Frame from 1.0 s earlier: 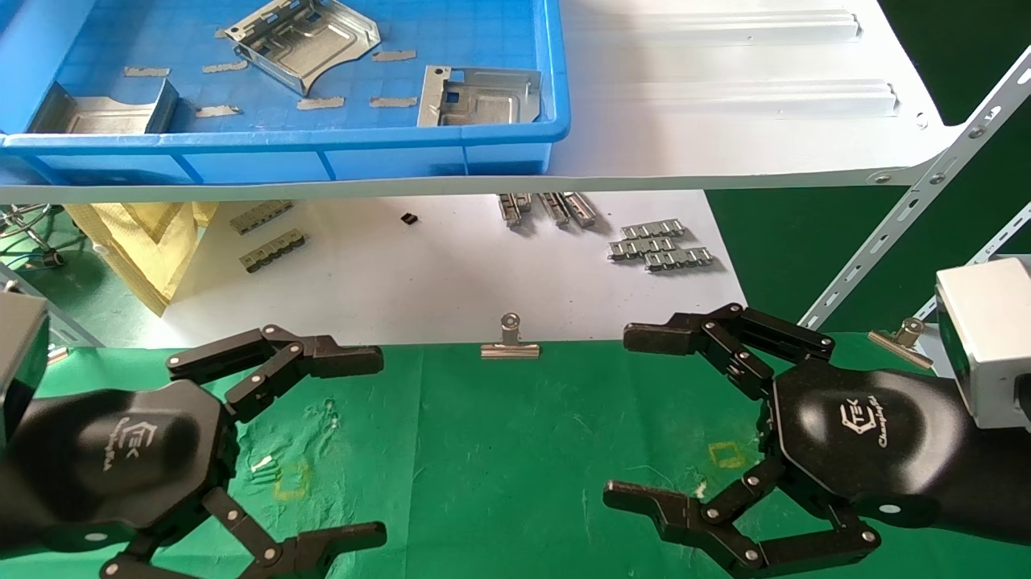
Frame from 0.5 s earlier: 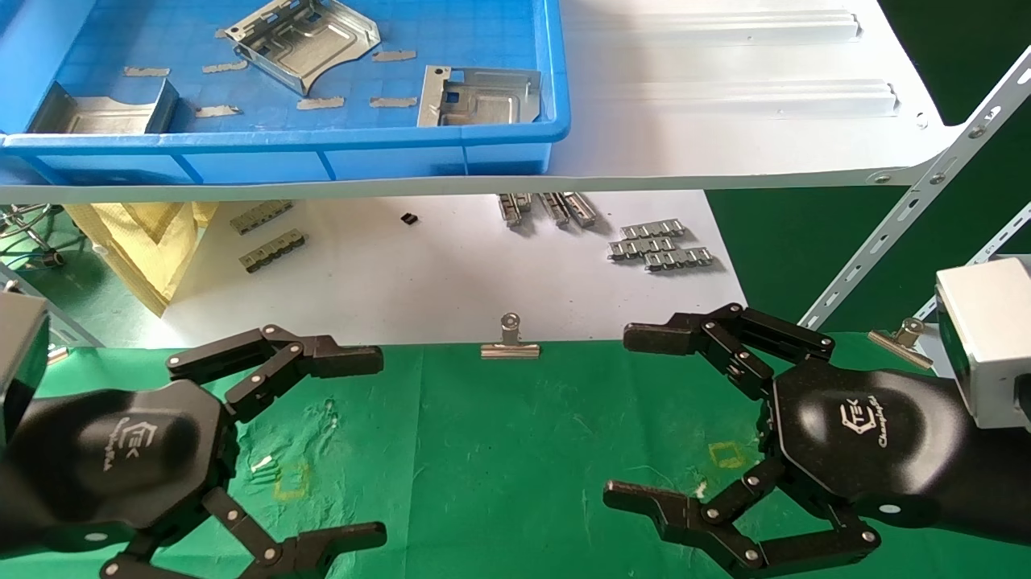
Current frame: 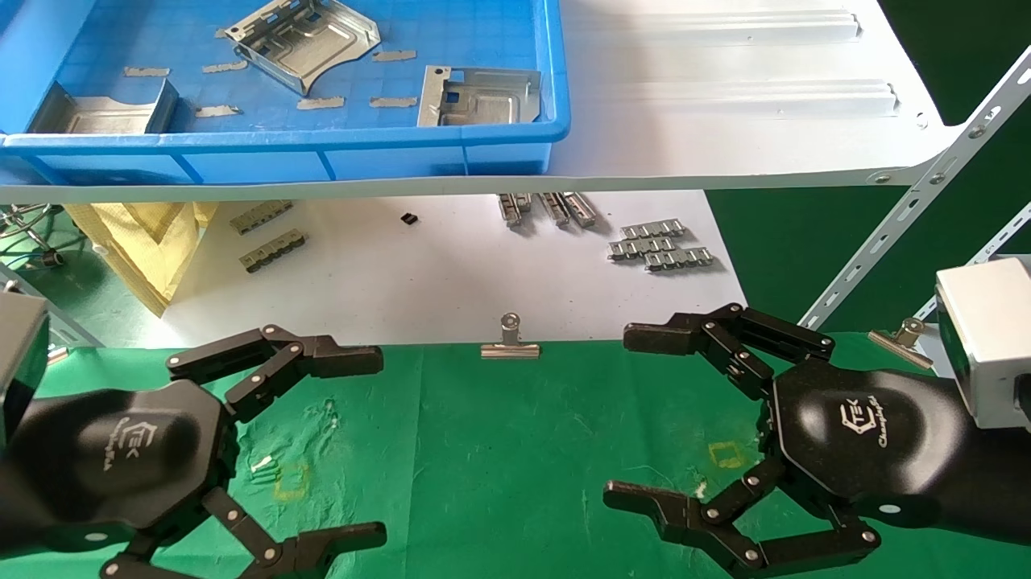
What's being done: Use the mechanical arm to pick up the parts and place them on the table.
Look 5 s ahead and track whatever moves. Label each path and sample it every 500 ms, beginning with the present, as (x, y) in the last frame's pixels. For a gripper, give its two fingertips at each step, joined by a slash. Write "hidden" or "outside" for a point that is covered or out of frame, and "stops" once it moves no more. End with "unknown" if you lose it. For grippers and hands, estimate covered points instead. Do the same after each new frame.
robot's left gripper: (379, 516)/(378, 374) (379, 516)/(378, 374) (379, 516)/(378, 374) (379, 516)/(378, 374) (384, 400)/(371, 276) (375, 13)/outside outside (310, 4)/outside (286, 12)/outside outside outside
robot's right gripper: (667, 473)/(670, 352) (661, 465)/(665, 356) (648, 440)/(652, 372) (642, 414)/(643, 393) (642, 406)/(642, 400) (642, 410)/(643, 396) (645, 431)/(648, 379) (657, 460)/(662, 359) (666, 472)/(670, 352) stops

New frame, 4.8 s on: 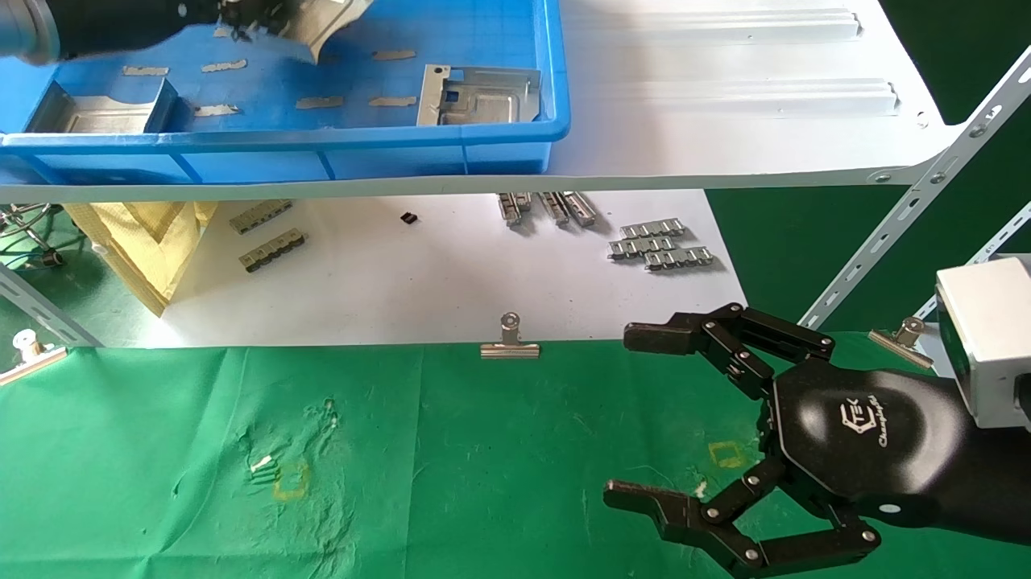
stamped metal bracket: (301, 6) (287, 102) (274, 198) (258, 317) (254, 447) (268, 474) (279, 467) stops
robot's left gripper: outside outside (319, 33)/(313, 18) (285, 276)/(283, 262) (287, 408)/(289, 396) (288, 427)/(290, 416) (295, 398)/(294, 377) (290, 364)/(276, 319) (301, 378)/(281, 310) (331, 388)/(311, 307) (353, 409)/(338, 315)

